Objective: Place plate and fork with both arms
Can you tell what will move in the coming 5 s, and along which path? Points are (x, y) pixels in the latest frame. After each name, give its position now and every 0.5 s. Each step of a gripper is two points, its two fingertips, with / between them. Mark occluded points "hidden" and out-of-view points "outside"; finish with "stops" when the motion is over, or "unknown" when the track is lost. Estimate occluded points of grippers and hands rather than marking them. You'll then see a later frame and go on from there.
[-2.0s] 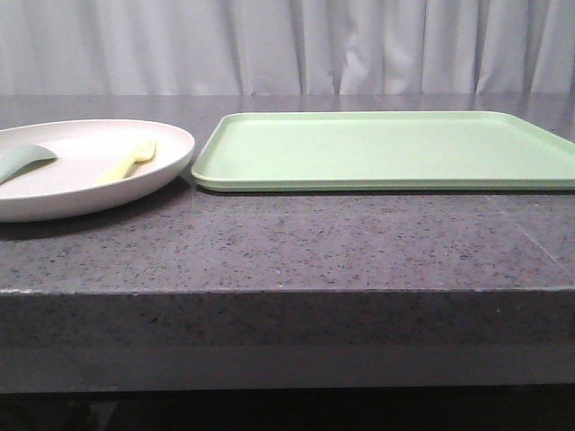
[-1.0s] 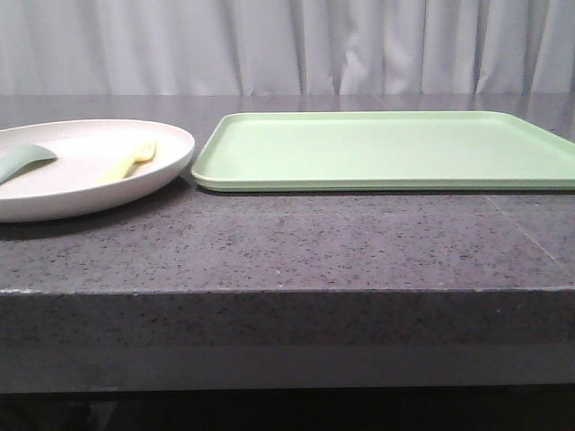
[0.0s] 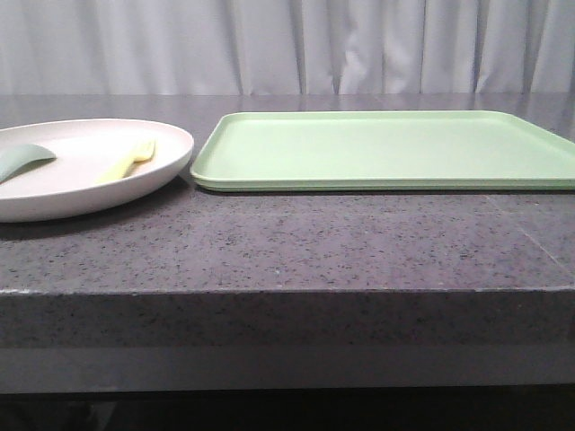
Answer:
pale pink plate: (68, 169) (68, 169) (68, 169) (68, 169) (68, 169) (68, 169) (59, 169) (61, 168) (88, 144) (135, 96) (272, 98)
yellow plastic fork: (126, 163) (126, 163) (126, 163) (126, 163) (126, 163) (126, 163) (116, 163) (118, 162) (147, 140) (197, 97) (324, 102)
grey-green spoon: (16, 164) (16, 164) (16, 164) (16, 164) (16, 164) (16, 164) (8, 164) (10, 163) (37, 141) (87, 95) (220, 98)
robot's left gripper: outside outside outside outside outside outside outside outside outside outside (173, 74)/(175, 73)

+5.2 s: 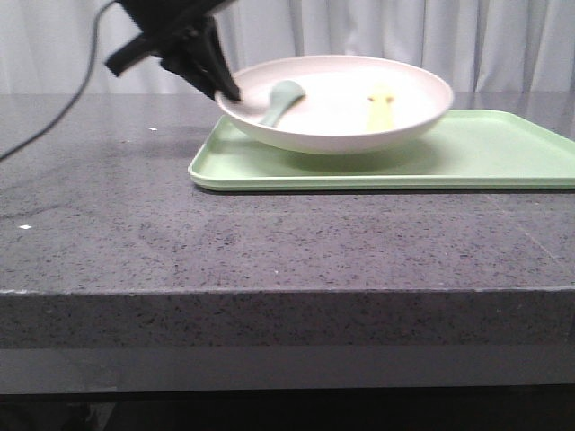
pale pink plate: (334, 104) (391, 131) (391, 131) (393, 137) stops
yellow plastic fork: (381, 110) (434, 134) (434, 133) (434, 138) stops
grey-green spoon: (280, 104) (333, 131) (334, 131) (337, 136) stops
robot's left gripper: (223, 95)/(225, 94) (278, 123)/(280, 122) (280, 123)/(285, 121) (273, 83)/(300, 66) (267, 2)/(267, 2) outside outside outside outside stops
robot's right gripper: outside outside outside outside outside outside outside outside (493, 20)/(562, 32) (406, 105)/(459, 114) (409, 130)/(460, 136)

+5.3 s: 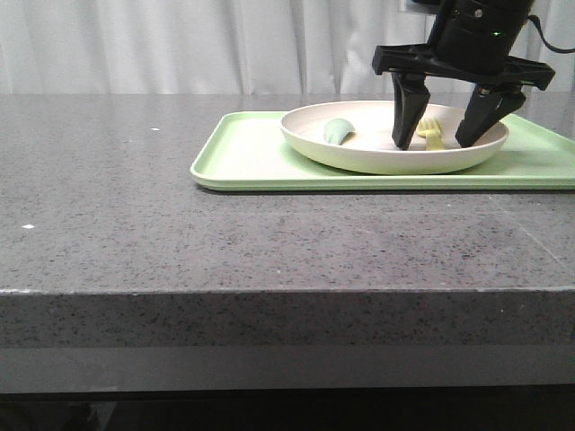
yellow plastic fork: (434, 138) (432, 133) (428, 105) (445, 81) (481, 109) (516, 137) (529, 148) stops
robot's right gripper: (412, 133)/(463, 138) (428, 138)/(452, 140) (424, 101)/(442, 103) (449, 68)/(467, 70) (522, 79)/(542, 81) (523, 138)/(542, 139) (519, 112)/(557, 115) (573, 4)/(573, 4) outside outside outside

